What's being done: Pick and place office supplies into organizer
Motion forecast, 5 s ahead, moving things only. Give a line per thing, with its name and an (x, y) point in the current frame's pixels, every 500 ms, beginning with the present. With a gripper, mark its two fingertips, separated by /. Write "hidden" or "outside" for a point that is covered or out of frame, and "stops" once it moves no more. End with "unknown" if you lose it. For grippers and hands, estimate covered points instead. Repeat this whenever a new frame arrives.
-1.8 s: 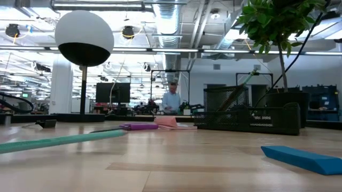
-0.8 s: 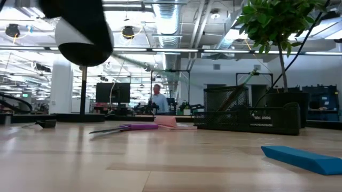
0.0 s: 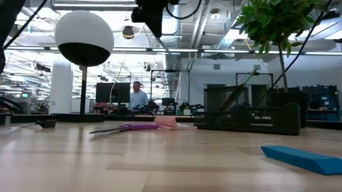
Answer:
teal pencil: (172, 58) (121, 118) (105, 126) (105, 126) (105, 126) (105, 126) (105, 126) (104, 125) (133, 87) (172, 31) (183, 32)
robot's left gripper: (158, 37)/(158, 37) (181, 23)/(181, 23) (155, 36)/(155, 36) (101, 36)/(101, 36) (102, 71)/(102, 71) (103, 116)/(108, 115) (104, 128)/(109, 128) (109, 136)/(112, 136) (137, 90)/(138, 90) (177, 36)/(177, 36) (211, 44)/(211, 44)
robot's right gripper: outside outside (325, 7)/(323, 10) (341, 1)/(337, 5) (316, 13)/(314, 15) (309, 18)/(308, 20) (309, 19)/(308, 21) (309, 19)/(308, 21) (309, 20)/(308, 21) (322, 30)/(321, 32) outside

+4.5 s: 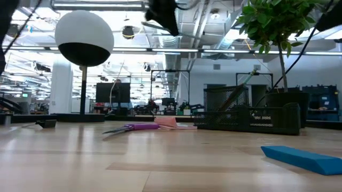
teal pencil: (172, 31) (183, 32) (194, 32) (205, 32) (210, 34) (224, 47) (235, 61) (242, 70) (248, 88) (238, 94) (238, 94)
robot's left gripper: (177, 36)/(177, 36) (211, 44)/(211, 44) (204, 12)/(204, 12) (220, 32)/(220, 32) (207, 27)/(207, 27) (236, 44)/(236, 43) (239, 63)/(240, 63) (243, 68)/(244, 67) (241, 68)/(245, 66) (236, 57)/(240, 54) (230, 34)/(234, 32)
robot's right gripper: (322, 30)/(321, 32) outside outside outside outside outside outside stops

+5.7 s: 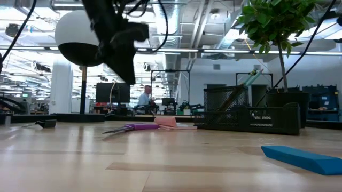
purple-handled scissors: (133, 128) (133, 128) (133, 128) (133, 128) (132, 128) (143, 117) (170, 90) (197, 63) (217, 53) (221, 73) (230, 83)
robot's left gripper: (131, 86)/(133, 85) (129, 110)/(133, 109) (130, 116)/(135, 115) (131, 115)/(136, 114) (134, 128)/(140, 129) (139, 127)/(140, 127) (164, 77)/(165, 77) (198, 15)/(198, 15) (211, 18)/(211, 18) (218, 45)/(219, 46) (230, 48)/(234, 50)
robot's right gripper: outside (332, 32)/(330, 33) (305, 41)/(304, 42) (295, 50)/(296, 51) (298, 53)/(299, 54) (300, 54)/(300, 54) (305, 53)/(305, 53) (315, 49)/(314, 50) (317, 49)/(315, 50) (328, 46)/(326, 47) (332, 45)/(330, 46)

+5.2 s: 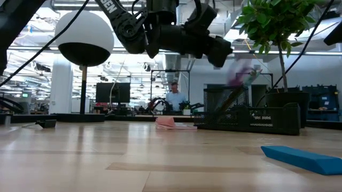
purple-handled scissors: (234, 85) (239, 85) (239, 85) (239, 85) (239, 85) (239, 85) (239, 85) (239, 85) (239, 85) (239, 85) (242, 85)
pink sticky note pad: (174, 124) (174, 124) (174, 124) (174, 124) (174, 124) (174, 124) (174, 124) (174, 124) (173, 124) (172, 123) (182, 110)
robot's left gripper: (226, 47)/(232, 49) (189, 22)/(198, 32) outside/(177, 6) (149, 14)/(152, 8) (153, 70)/(154, 66) (170, 99)/(167, 104) (169, 104)/(163, 107) (175, 117)/(169, 122) (170, 124)/(164, 129) (170, 127)/(169, 127) (186, 105)/(186, 105)
robot's right gripper: (332, 45)/(330, 46) (335, 47)/(333, 48) (334, 47)/(332, 48) (329, 42)/(327, 44) (315, 38)/(314, 39) (301, 43)/(301, 45) (296, 45)/(296, 47) (273, 55)/(275, 55) (274, 54)/(275, 55) (274, 54)/(275, 55) (272, 49)/(273, 50)

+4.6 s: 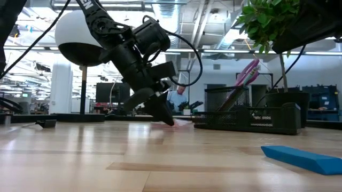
pink sticky note pad: (172, 123) (184, 107) (192, 23) hidden hidden hidden hidden hidden hidden (218, 1) (250, 20)
robot's left gripper: (173, 125)/(173, 125) (191, 92)/(191, 92) (190, 2)/(190, 2) outside outside outside outside outside outside outside outside
robot's right gripper: (274, 54)/(275, 55) (270, 45)/(271, 45) outside outside outside outside outside outside outside outside (253, 26)/(253, 26)

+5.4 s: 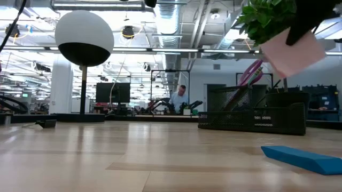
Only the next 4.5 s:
pink sticky note pad: (293, 52) (283, 62) (273, 91) (273, 114) (273, 124) stops
robot's left gripper: outside outside outside outside outside (167, 15)/(169, 7) (99, 74)/(100, 71) (53, 91)/(44, 96) (46, 107)/(29, 110) (58, 114)/(39, 119)
robot's right gripper: (289, 48)/(289, 48) (278, 58)/(278, 58) (268, 87)/(268, 88) (274, 97)/(276, 99) (269, 66)/(270, 69) outside (264, 17)/(264, 18) (257, 44)/(256, 44) stops

